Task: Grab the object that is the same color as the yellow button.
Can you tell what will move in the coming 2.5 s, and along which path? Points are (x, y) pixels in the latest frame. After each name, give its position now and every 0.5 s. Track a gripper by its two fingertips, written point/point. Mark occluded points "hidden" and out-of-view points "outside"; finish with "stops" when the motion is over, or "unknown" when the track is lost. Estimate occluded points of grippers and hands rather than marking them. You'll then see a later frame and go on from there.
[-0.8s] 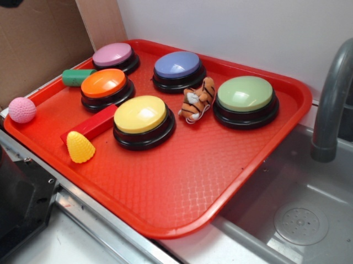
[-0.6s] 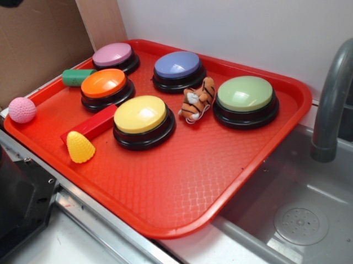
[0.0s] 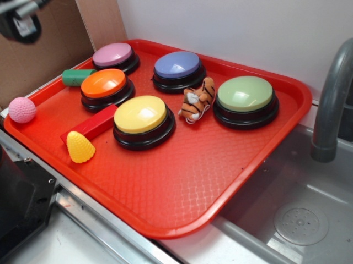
robot's right gripper: (3, 29)/(32, 37) (39, 88)/(72, 95) (55, 124)/(89, 130) (58, 144)/(94, 149) (69, 150)/(93, 152) (66, 144)/(91, 144)

